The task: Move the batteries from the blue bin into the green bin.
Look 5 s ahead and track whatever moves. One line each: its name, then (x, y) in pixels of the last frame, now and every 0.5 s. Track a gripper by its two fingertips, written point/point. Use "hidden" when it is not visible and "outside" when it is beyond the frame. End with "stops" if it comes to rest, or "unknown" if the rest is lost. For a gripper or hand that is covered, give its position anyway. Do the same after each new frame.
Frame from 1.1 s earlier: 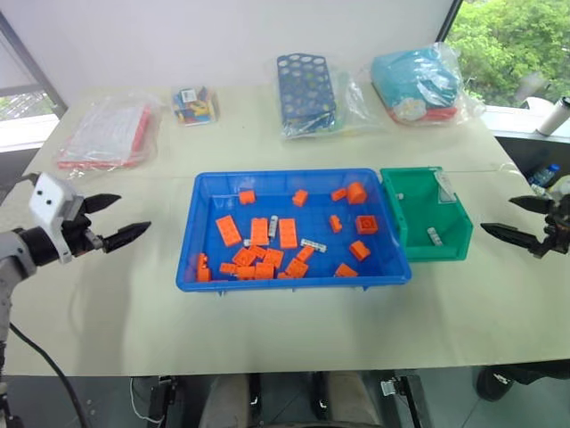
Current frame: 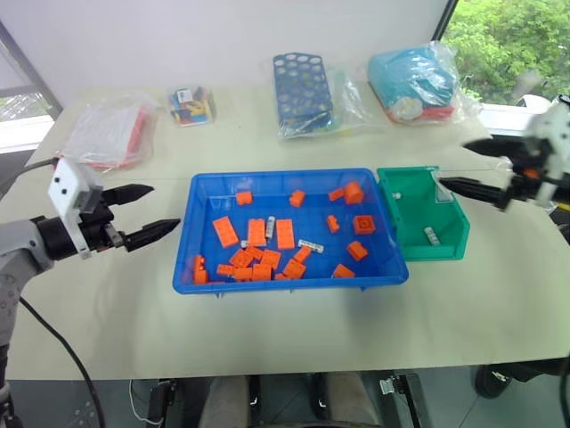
grey battery: (253, 243) (256, 241) (255, 238) (252, 234) (251, 233) (249, 232) (245, 233) (247, 233) (253, 230) hidden hidden
grey battery: (313, 245) (313, 245) (313, 245) (313, 245) (313, 245) (311, 245) (306, 244) (309, 244) (320, 242) (323, 240) (326, 239)
long orange brick: (259, 231) (259, 231) (257, 226) (253, 215) (252, 214) stops
square orange brick: (273, 259) (273, 259) (270, 253) (267, 246) (266, 246) (265, 246) (262, 246) (266, 244) (276, 249) stops
small orange brick: (257, 251) (257, 251) (253, 250) (247, 247) stops
left gripper: (154, 188)/(181, 220) (193, 219)/(208, 260) (202, 221)/(217, 263) (205, 218)/(221, 260) (201, 221)/(217, 261) (197, 222)/(213, 261) (193, 216)/(212, 256) (194, 212)/(213, 251) (201, 211)/(220, 250) (213, 211)/(230, 253) (223, 211)/(238, 254)
right gripper: (462, 145)/(437, 180) (300, 196)/(295, 238) (263, 216)/(264, 244) (256, 221)/(256, 226) (250, 215)/(248, 229) (244, 212)/(242, 234) (243, 223)/(244, 243) (242, 229)/(240, 237) (256, 220)/(255, 231) (311, 185)/(307, 195) (365, 157)/(356, 167)

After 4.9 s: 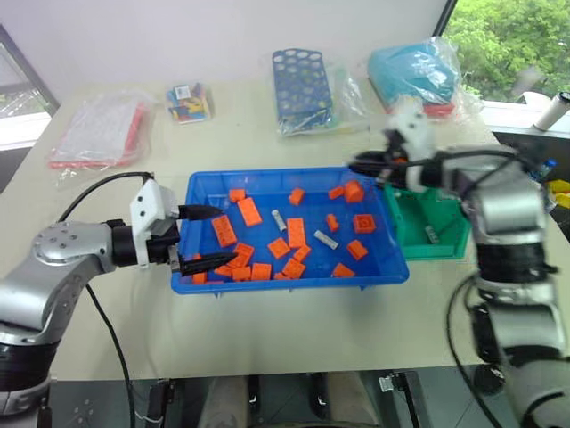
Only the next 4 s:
grey battery: (279, 219) (279, 219) (279, 219) (278, 220) (294, 216) (395, 196) hidden (403, 214) (403, 214)
long orange brick: (296, 232) (296, 232) (296, 232) (299, 234) (303, 244) stops
left gripper: (223, 211)/(238, 255) (226, 208)/(240, 251) (226, 208)/(240, 251) (220, 207)/(236, 249) (223, 203)/(239, 245) (235, 203)/(247, 244) (238, 202)/(250, 243) (232, 205)/(246, 246) (231, 204)/(244, 246)
right gripper: (354, 157)/(348, 166) (409, 156)/(386, 174) (301, 186)/(285, 208) (277, 212)/(267, 227) (295, 210)/(288, 219) (394, 191)/(386, 198) (373, 177)/(354, 195) (339, 226)/(322, 243) (333, 234)/(325, 241)

